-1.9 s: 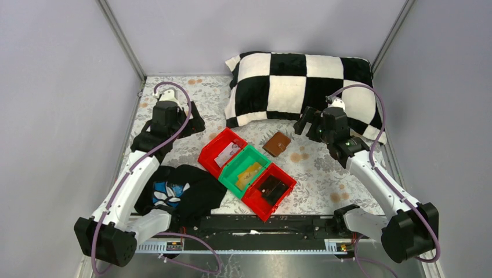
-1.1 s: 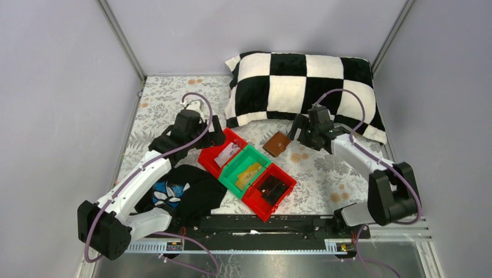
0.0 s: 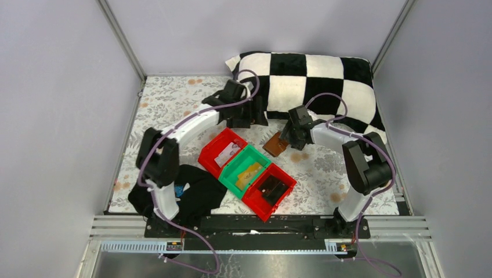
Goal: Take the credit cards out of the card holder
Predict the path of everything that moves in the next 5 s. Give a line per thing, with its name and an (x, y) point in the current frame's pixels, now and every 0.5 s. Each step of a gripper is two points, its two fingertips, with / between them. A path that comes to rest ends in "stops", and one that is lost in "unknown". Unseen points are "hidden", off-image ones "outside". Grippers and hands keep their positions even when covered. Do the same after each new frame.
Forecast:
robot's left gripper: (251, 126)/(267, 124) (260, 132)/(270, 132) (261, 138)/(270, 138) (264, 144)/(275, 146) (264, 142)/(274, 144) (267, 142)/(271, 142) (268, 143)/(270, 143) (268, 145)/(270, 145) (267, 145)/(269, 144) (273, 137)/(276, 137) (271, 146)/(273, 145)

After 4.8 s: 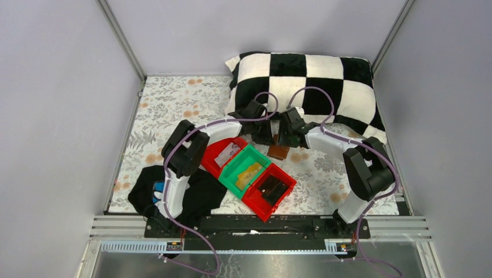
robot's right gripper: (278, 141)/(286, 142) (283, 142)/(283, 142) (286, 144)/(286, 144) (288, 144)/(291, 145) (284, 146)/(287, 148) (283, 135)/(288, 137) (279, 141)/(285, 141) (284, 138)/(284, 138) (283, 137)/(287, 137) (277, 134)/(286, 133) (277, 134)/(279, 134)

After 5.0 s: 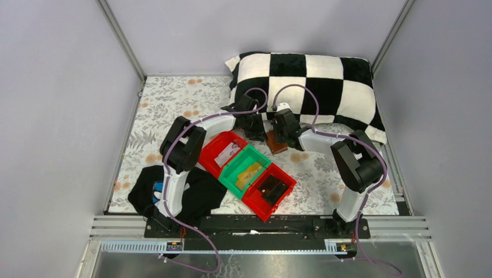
brown leather card holder: (276, 141) (276, 143) (279, 144) (286, 144) (287, 142) (283, 145) (287, 147) stops
robot's left gripper: (264, 140)/(267, 139) (264, 141)/(267, 140) (274, 143)/(277, 142) (273, 142)/(276, 141) (268, 137)/(272, 136) (265, 134)/(269, 133) (270, 136)/(276, 136) (274, 144)/(281, 144) (283, 145)/(289, 144) (282, 146)/(290, 146) (290, 148)/(298, 148)
robot's right gripper: (277, 134)/(279, 134) (279, 135)/(279, 135) (284, 139)/(284, 139) (302, 143)/(302, 143) (297, 131)/(297, 131) (291, 127)/(291, 127) (309, 137)/(309, 137) (323, 158)/(323, 158) (325, 147)/(335, 154) (309, 136)/(318, 142) (299, 132)/(305, 136)

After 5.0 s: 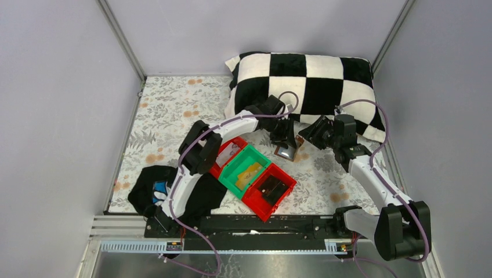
robot's left gripper: (289, 148)/(297, 147) (295, 156)/(302, 155) (290, 149)/(298, 149) (288, 143)/(296, 142) (299, 150)/(306, 148) (301, 154)/(308, 151) (303, 151)/(310, 149) (306, 147)/(313, 144) (307, 149)/(314, 145) (300, 144)/(310, 140) (285, 140)/(297, 137)
robot's right gripper: (299, 132)/(305, 136) (302, 138)/(304, 140) (307, 157)/(308, 158) (308, 156)/(309, 156) (308, 156)/(310, 157) (310, 149)/(313, 151) (304, 146)/(307, 148) (304, 143)/(307, 145) (304, 148)/(306, 149) (308, 154)/(310, 156) (308, 152)/(309, 154)

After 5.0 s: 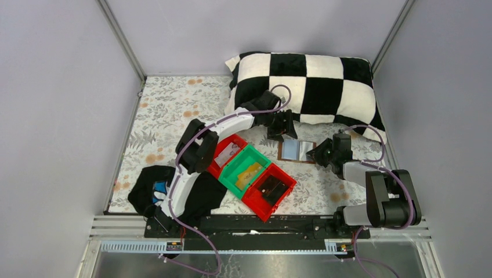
robot's left gripper: (285, 140)/(297, 137) (283, 147)/(296, 144) (287, 146)/(295, 144) (295, 144)/(299, 143) (307, 151)/(312, 150) (300, 148)/(306, 147) (289, 144)/(294, 143) (290, 145)/(295, 143) (300, 146)/(306, 145) (298, 148)/(305, 147) (295, 151)/(302, 150)
robot's right gripper: (308, 152)/(309, 154) (308, 152)/(309, 154) (308, 152)/(309, 154) (308, 152)/(310, 154) (309, 153)/(311, 155) (319, 147)/(323, 151) (311, 144)/(315, 147) stops

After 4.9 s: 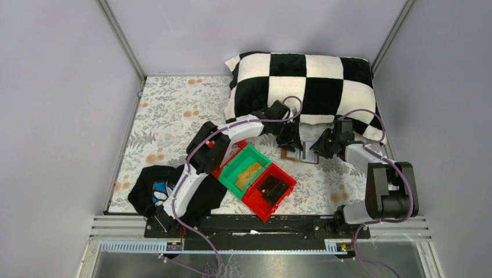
robot's right gripper: (311, 147)/(315, 150) (312, 145)/(316, 148) (310, 146)/(315, 149) (308, 145)/(312, 148) (305, 146)/(308, 149) (303, 149)/(307, 152) (303, 150)/(307, 152) (306, 152)/(310, 154) (305, 149)/(309, 152) (302, 151)/(305, 154) (300, 150)/(303, 152)

